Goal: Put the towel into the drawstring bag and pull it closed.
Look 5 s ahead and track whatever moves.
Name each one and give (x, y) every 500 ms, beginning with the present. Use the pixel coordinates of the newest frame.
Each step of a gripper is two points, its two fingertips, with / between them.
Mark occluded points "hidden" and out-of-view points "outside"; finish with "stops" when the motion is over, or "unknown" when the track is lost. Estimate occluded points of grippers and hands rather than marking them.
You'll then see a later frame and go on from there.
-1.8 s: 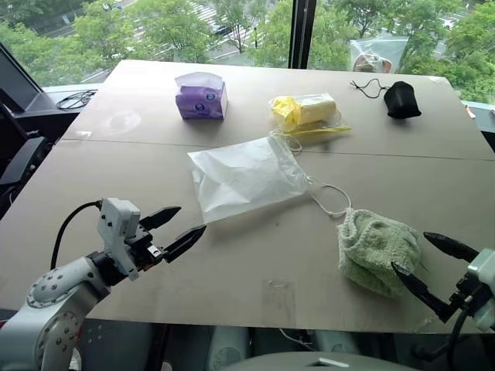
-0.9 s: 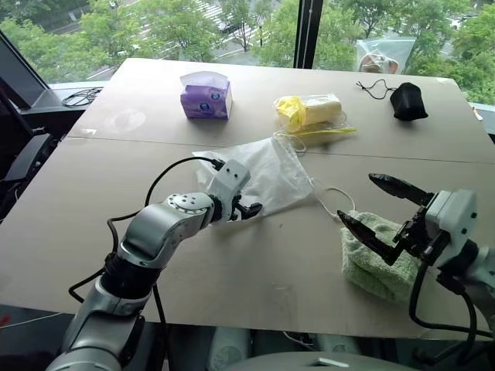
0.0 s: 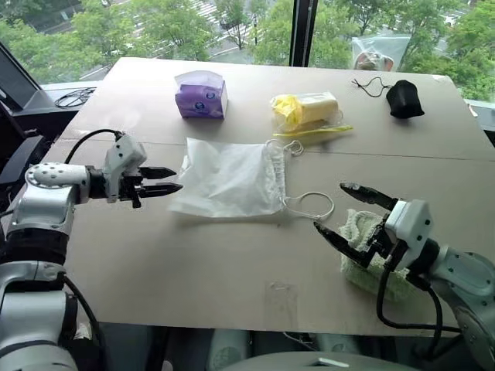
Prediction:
white drawstring bag: (230, 179) (236, 176) (235, 175) (220, 172) (231, 182) (236, 186) (236, 186) (229, 186) (232, 182) (235, 173) (234, 156)
green towel: (377, 252) (377, 252) (377, 252) (377, 252) (376, 249) (379, 249) (374, 245) (341, 211) (287, 193) (267, 204) (259, 197)
left gripper: (176, 173)/(183, 186) (278, 160)/(280, 164) (274, 165)/(275, 168) (252, 162)/(253, 164) (262, 179)/(263, 182) (266, 186)/(266, 189) (265, 185)/(265, 188) (263, 187)/(264, 189) (258, 187)/(259, 190) (268, 179)/(269, 182) (272, 190)/(273, 193)
right gripper: (314, 223)/(340, 185) (317, 227)/(340, 188) (328, 223)/(355, 190) (365, 226)/(396, 203) (364, 256)/(389, 236) (380, 257)/(405, 249) (379, 249)/(394, 245) (347, 217)/(358, 212) (294, 200)/(307, 193) (264, 202)/(268, 196) (261, 195)/(264, 190)

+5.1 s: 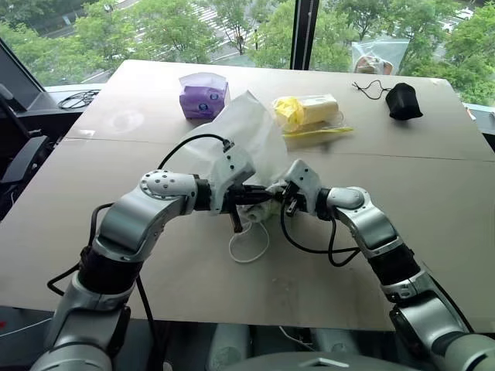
white drawstring bag: (234, 151) (225, 135) (215, 134) (206, 138) (201, 144) (221, 138) (227, 139) (220, 134) (214, 130) (205, 156) (207, 166)
green towel: (258, 195) (256, 183) (243, 177) (227, 173) (217, 172) (247, 165) (251, 166) (243, 163) (235, 160) (227, 177) (229, 185)
left gripper: (272, 193)/(273, 196) (280, 184)/(281, 187) (278, 184)/(278, 188) (273, 188)/(274, 191) (275, 199)/(275, 202) (245, 169)/(246, 171) (244, 154)/(244, 156) (262, 172)/(263, 175) (281, 190)/(281, 193) (282, 191)/(283, 194) (279, 185)/(280, 188)
right gripper: (261, 193)/(265, 189) (259, 178)/(263, 173) (253, 172)/(256, 168) (245, 169)/(248, 165) (238, 169)/(241, 164) (273, 175)/(288, 166) (271, 182)/(293, 162) (261, 170)/(274, 157) (251, 157)/(254, 152) (247, 169)/(251, 164) (242, 180)/(245, 175)

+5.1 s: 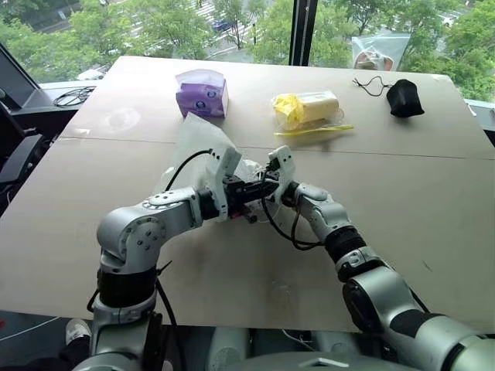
white drawstring bag: (207, 167) (224, 165) (234, 159) (232, 155) (230, 155) (230, 153) (219, 159) (207, 158) (194, 158) (197, 160) (207, 143)
green towel: (229, 185) (241, 185) (251, 175) (257, 167) (259, 165) (265, 163) (237, 172) (227, 172) (216, 174) (219, 175) (224, 153)
left gripper: (278, 183)/(279, 186) (271, 181)/(272, 184) (257, 168)/(258, 171) (253, 160)/(259, 167) (259, 162)/(278, 178) (268, 162)/(268, 165) (226, 158)/(227, 160) (214, 161)/(215, 163) (199, 165)/(200, 167) (194, 198)/(207, 205) (198, 156)/(202, 159)
right gripper: (241, 182)/(244, 177) (256, 179)/(259, 173) (266, 174)/(273, 167) (275, 169)/(290, 157) (287, 166)/(311, 148) (305, 165)/(330, 148) (288, 165)/(308, 146) (278, 168)/(289, 157) (269, 169)/(273, 166) (273, 165)/(277, 162) (290, 129)/(294, 127)

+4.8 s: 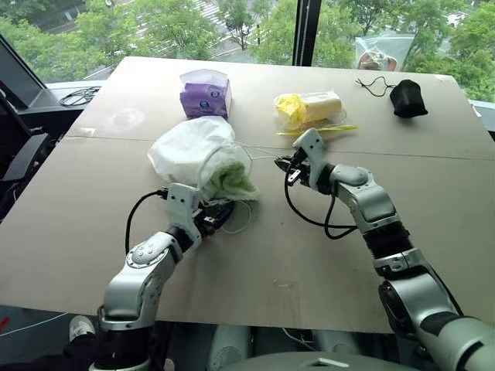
white drawstring bag: (200, 158) (219, 119) (240, 75) (264, 92) (293, 115) (306, 139) (303, 155) (302, 160) stops
green towel: (222, 175) (228, 119) (238, 70) (263, 94) (292, 117) (301, 143) (292, 175) (288, 189) stops
left gripper: (231, 202)/(234, 204) (149, 88)/(154, 91) (111, 47)/(116, 52) (140, 57)/(144, 61) (167, 85)/(170, 89) (160, 108)/(163, 111) (184, 142)/(194, 151) (215, 175)/(234, 192) (207, 179)/(232, 194) (204, 184)/(231, 195) (228, 185)/(249, 198)
right gripper: (275, 161)/(278, 158) (313, 82)/(316, 79) (355, 25)/(358, 21) (377, 55)/(379, 51) (407, 93)/(409, 89) (442, 128)/(445, 124) (414, 166)/(426, 154) (363, 204)/(384, 179) (342, 197)/(370, 174) (331, 191)/(359, 172) (325, 203)/(345, 187)

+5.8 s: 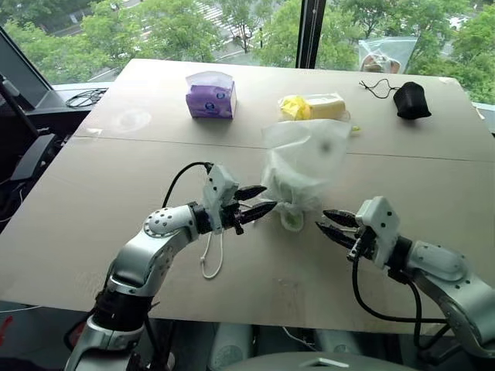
white drawstring bag: (302, 160) (304, 162) (312, 168) (313, 169) (311, 168) (304, 163) (296, 159) (283, 156) (261, 153) (259, 155) (276, 151)
green towel: (288, 189) (291, 192) (299, 195) (300, 195) (301, 194) (299, 185) (295, 177) (287, 172) (274, 166) (272, 166) (286, 163)
left gripper: (267, 188)/(277, 203) (274, 188)/(281, 219) (293, 203)/(294, 206) (295, 202)/(295, 215) (297, 206)/(298, 216) (300, 202)/(301, 206) (301, 193)/(301, 196) (299, 191)/(299, 194) (298, 192)/(298, 196) (295, 191)/(295, 194) (292, 182)/(293, 185)
right gripper: (316, 223)/(323, 211) (303, 239)/(321, 212) (301, 235)/(325, 209) (306, 230)/(331, 206) (307, 228)/(333, 206) (309, 212)/(337, 190) (308, 200)/(335, 175) (304, 198)/(328, 171) (300, 190)/(320, 161) (295, 190)/(310, 162) (302, 191)/(323, 168)

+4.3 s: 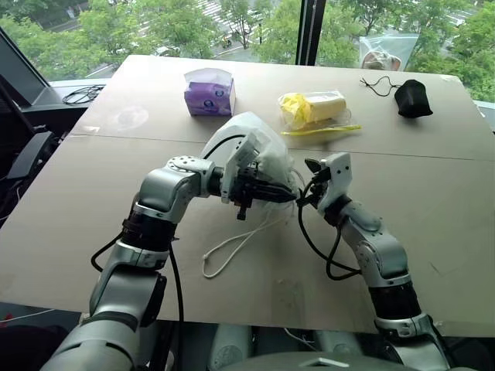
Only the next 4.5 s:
white drawstring bag: (252, 156) (269, 152) (286, 148) (299, 145) (297, 143) (263, 145) (257, 155) (270, 172) (268, 172) (266, 172)
green towel: (267, 168) (281, 164) (294, 161) (305, 158) (301, 151) (275, 156) (271, 165) (283, 177) (279, 177) (275, 176)
left gripper: (296, 195)/(296, 198) (293, 186)/(294, 189) (291, 177)/(291, 180) (286, 169)/(287, 172) (286, 173)/(287, 176) (289, 190)/(289, 193) (292, 193)/(292, 196) (300, 175)/(301, 178) (284, 173)/(285, 176) (282, 175)/(283, 178)
right gripper: (292, 190)/(305, 160) (299, 191)/(317, 166) (306, 191)/(330, 172) (308, 192)/(337, 177) (305, 174)/(335, 155) (291, 167)/(308, 149) (293, 189)/(308, 172) (314, 212)/(339, 194) (312, 202)/(336, 182) (302, 194)/(315, 181)

